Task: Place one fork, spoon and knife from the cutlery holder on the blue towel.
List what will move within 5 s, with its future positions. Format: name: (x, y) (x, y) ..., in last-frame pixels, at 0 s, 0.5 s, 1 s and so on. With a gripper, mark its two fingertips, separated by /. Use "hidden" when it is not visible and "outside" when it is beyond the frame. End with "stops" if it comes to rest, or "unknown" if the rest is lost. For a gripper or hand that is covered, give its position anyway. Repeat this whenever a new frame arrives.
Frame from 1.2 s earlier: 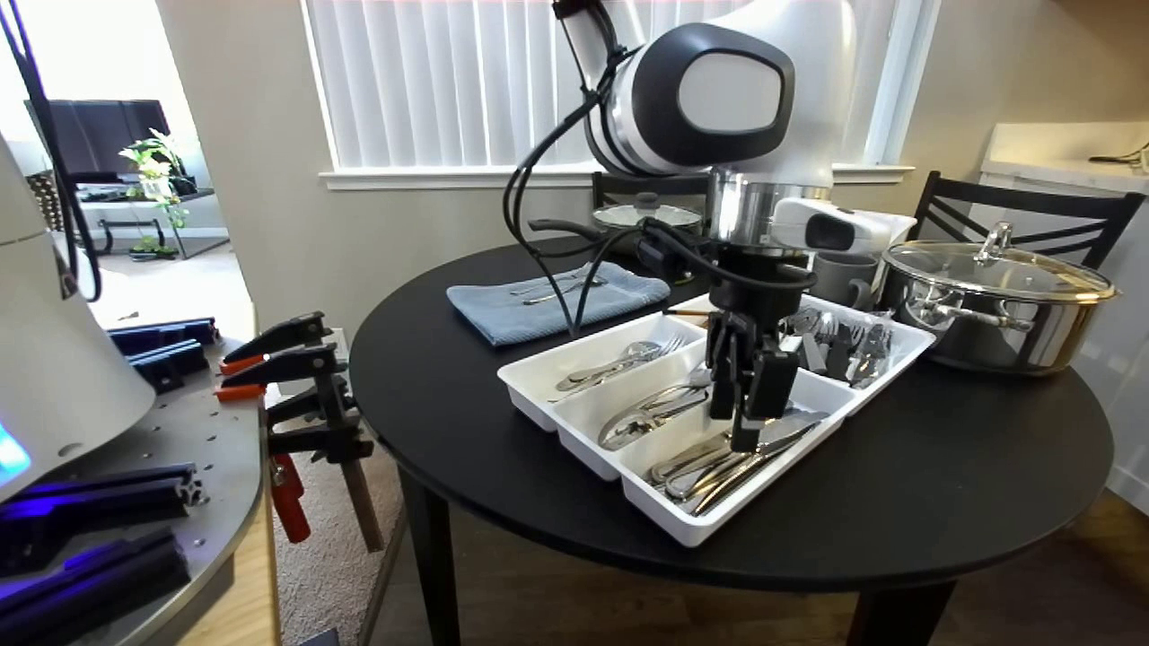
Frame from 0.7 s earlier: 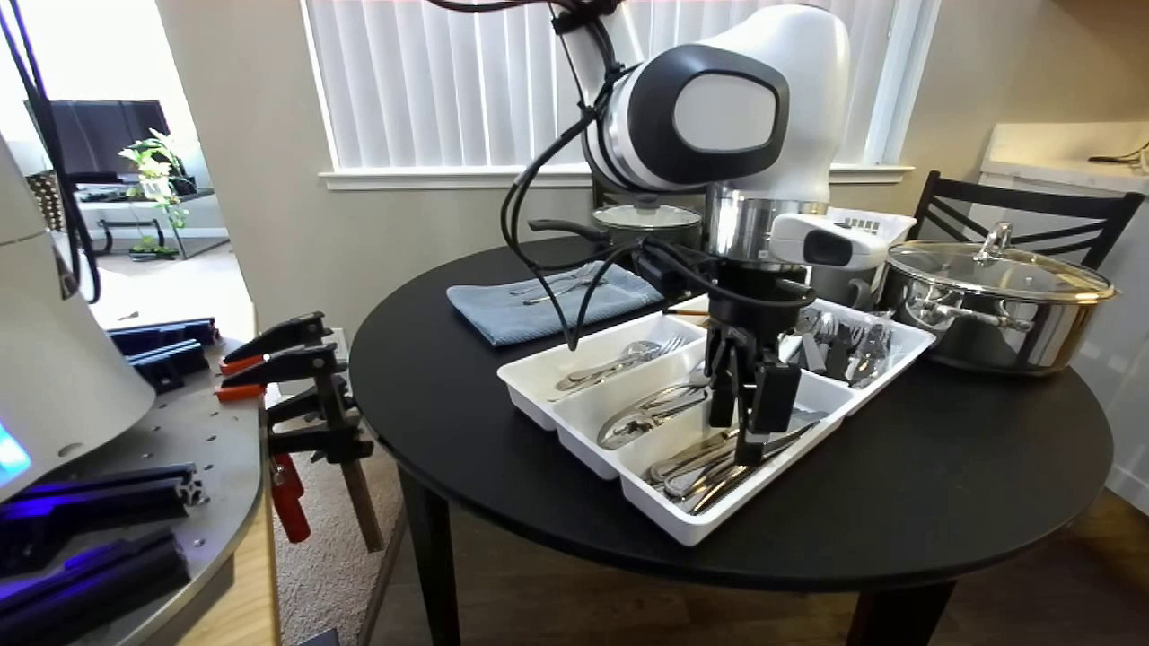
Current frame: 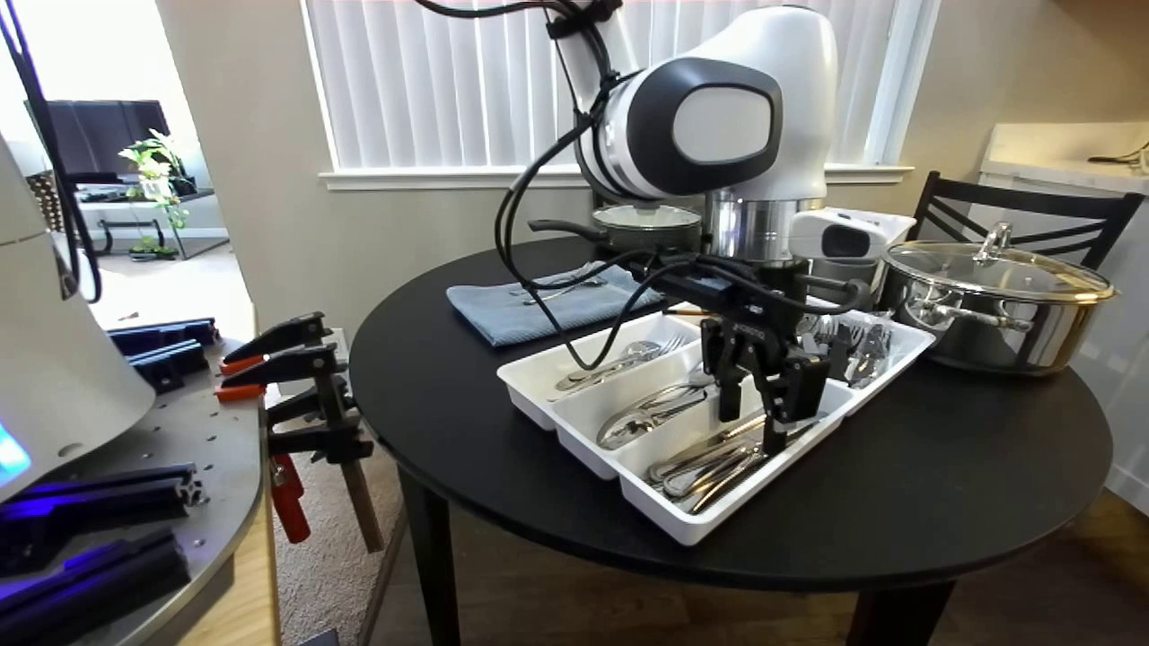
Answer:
silver table knife: (752, 461) (749, 458) (739, 419) (728, 377) (706, 332) (622, 269) (565, 248) (563, 274) (576, 291) (578, 297) (580, 303)
gripper: (772, 451)/(731, 422) (758, 449)/(734, 438) (755, 447)/(742, 441) (764, 407)/(751, 403) (716, 333)/(705, 328) (633, 269)/(626, 264) (569, 252)/(564, 247) (572, 279)/(567, 274) (582, 295)/(578, 290) (605, 303)/(589, 287) (636, 275)/(606, 247)

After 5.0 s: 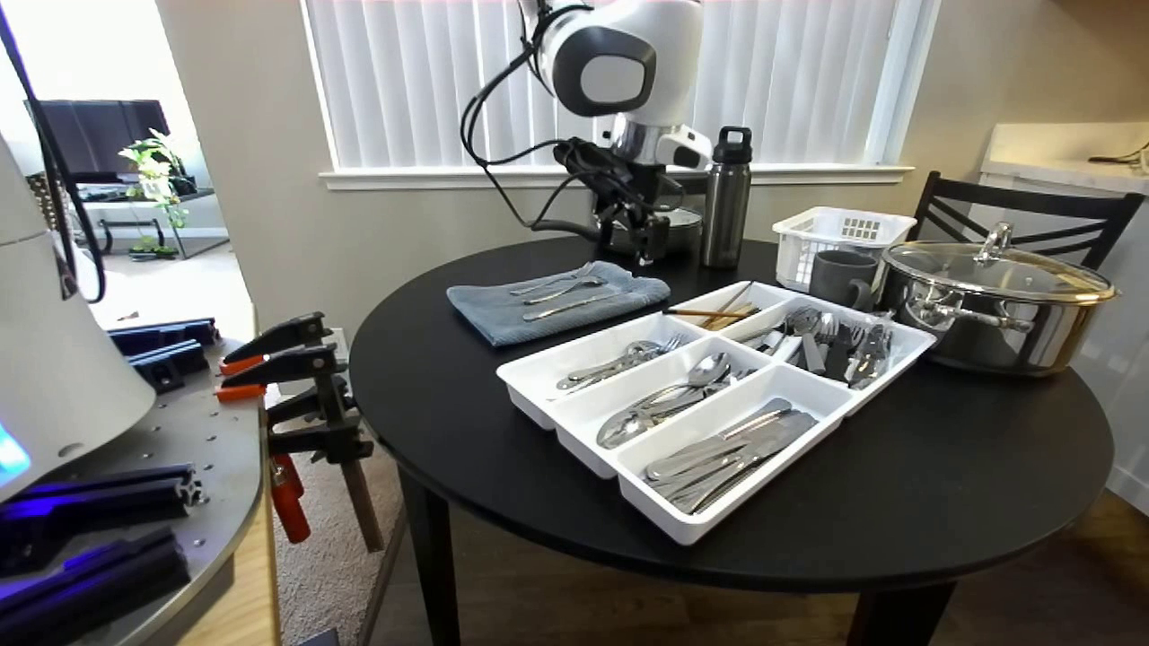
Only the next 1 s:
gripper: (636, 275)/(606, 247) (638, 255)/(606, 223) (635, 253)/(603, 221)

